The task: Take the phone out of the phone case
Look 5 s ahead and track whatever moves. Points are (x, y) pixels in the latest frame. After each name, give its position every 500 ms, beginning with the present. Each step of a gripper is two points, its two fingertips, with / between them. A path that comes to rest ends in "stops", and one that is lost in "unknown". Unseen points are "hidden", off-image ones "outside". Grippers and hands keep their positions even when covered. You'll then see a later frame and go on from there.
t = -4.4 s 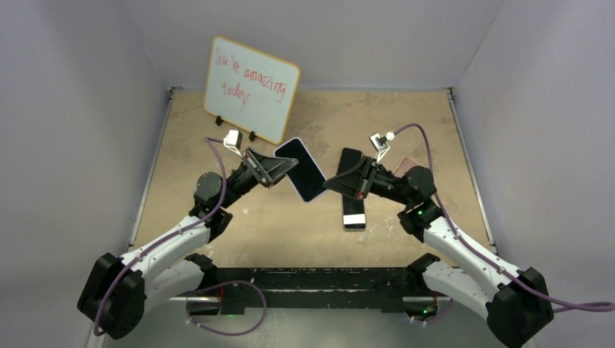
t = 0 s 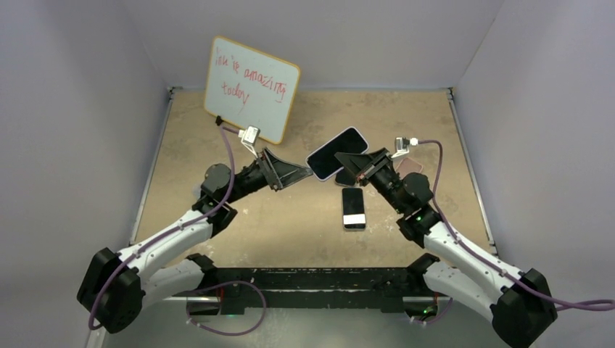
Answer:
black phone in lilac case: (337, 154) (340, 150) (341, 148) (340, 149) (336, 151) (336, 151) (335, 153) (333, 155) (331, 157) (328, 159) (326, 161)
robot's left gripper: (310, 170)/(311, 170) (318, 179)/(320, 179) (327, 174)/(329, 174) (329, 173)/(329, 173) (322, 173)/(323, 176) (319, 168)/(321, 171) (309, 159)/(311, 160) (288, 162)/(295, 164) (284, 162)/(287, 166) (289, 164)/(288, 167) (295, 164)/(295, 165)
robot's right gripper: (337, 153)/(337, 154) (341, 147)/(341, 148) (341, 148)/(341, 149) (340, 149)/(340, 150) (335, 152)/(335, 153) (334, 152)/(333, 153) (334, 151)/(333, 152) (333, 160)/(332, 161) (325, 166)/(325, 166) stops

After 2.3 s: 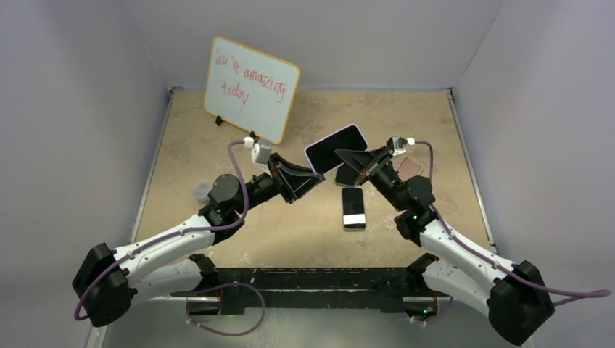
black phone in lilac case: (336, 150) (335, 152) (334, 154) (332, 156) (329, 159) (327, 161) (325, 162) (324, 160) (324, 158) stops
robot's left gripper: (320, 170)/(322, 173) (315, 164)/(317, 166) (295, 167)/(298, 168) (281, 162)/(287, 165) (288, 163)/(288, 167) (293, 164)/(293, 167) (296, 164)/(296, 164) (296, 158)/(295, 159) (292, 160)/(291, 161) (291, 155)/(292, 156) (291, 161)/(292, 163)
robot's right gripper: (334, 152)/(334, 153) (334, 151)/(333, 152) (338, 161)/(337, 161) (328, 161)/(328, 162) (323, 169)/(323, 169) (322, 168)/(322, 168) (323, 167)/(323, 167) (323, 162)/(321, 163) (324, 163)/(323, 164) (324, 158)/(323, 159) (330, 158)/(329, 159)

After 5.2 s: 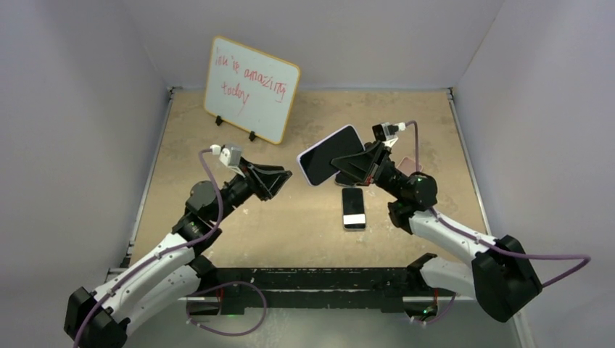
black phone in lilac case: (331, 156) (329, 159) (327, 161) (326, 164) stops
robot's left gripper: (284, 166)/(290, 171) (280, 161)/(289, 170) (283, 162)/(291, 171) (280, 161)/(287, 170) (294, 167)/(297, 176) (296, 175)/(296, 178) (294, 184)/(292, 188) (297, 178)/(297, 182) (300, 178)/(300, 184) (297, 171)/(299, 176) (297, 178)/(301, 193)
robot's right gripper: (332, 160)/(330, 160) (323, 168)/(322, 168) (322, 168)/(322, 168) (323, 170)/(323, 170) (322, 173)/(322, 173) (322, 174)/(321, 173) (322, 175)/(321, 175) (323, 170)/(322, 169) (324, 163)/(323, 163) (324, 165)/(323, 165) (325, 153)/(325, 152)

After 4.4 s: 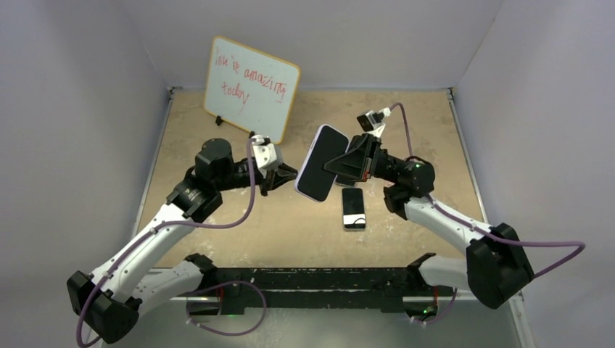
robot's left gripper: (299, 172)/(299, 175) (296, 178)/(301, 192) (289, 165)/(298, 181) (291, 164)/(305, 186) (289, 168)/(306, 188) (282, 182)/(298, 194) (283, 177)/(286, 181) (292, 176)/(292, 181) (299, 173)/(299, 173) stops
robot's right gripper: (324, 165)/(322, 165) (325, 153)/(324, 153) (328, 152)/(329, 152) (323, 162)/(325, 163) (319, 169)/(320, 170) (323, 172)/(324, 173) (324, 169)/(324, 170) (322, 166)/(322, 166) (322, 167)/(322, 167) (322, 162)/(322, 163) (322, 161)/(320, 162)

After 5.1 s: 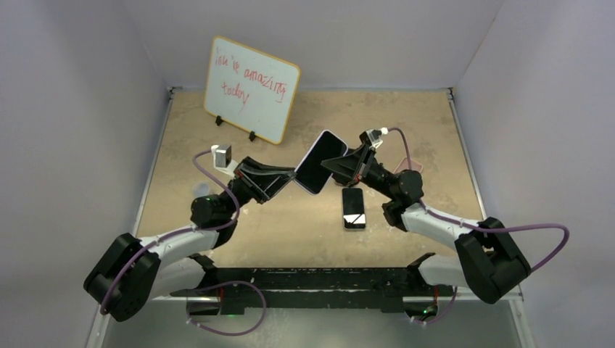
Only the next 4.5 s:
robot's left gripper: (297, 172)/(296, 174) (294, 175)/(296, 182) (294, 170)/(296, 185) (297, 168)/(297, 184) (300, 171)/(300, 179) (300, 176)/(300, 181) (304, 164)/(305, 168) (304, 142)/(306, 144) (288, 161)/(300, 168) (291, 181)/(309, 195)
robot's right gripper: (321, 162)/(320, 163) (329, 156)/(327, 157) (329, 158)/(327, 158) (326, 159)/(324, 160) (326, 160)/(325, 161) (327, 161)/(326, 162) (329, 153)/(328, 154) (331, 137)/(329, 138) (323, 155)/(323, 155) (314, 170)/(316, 171)

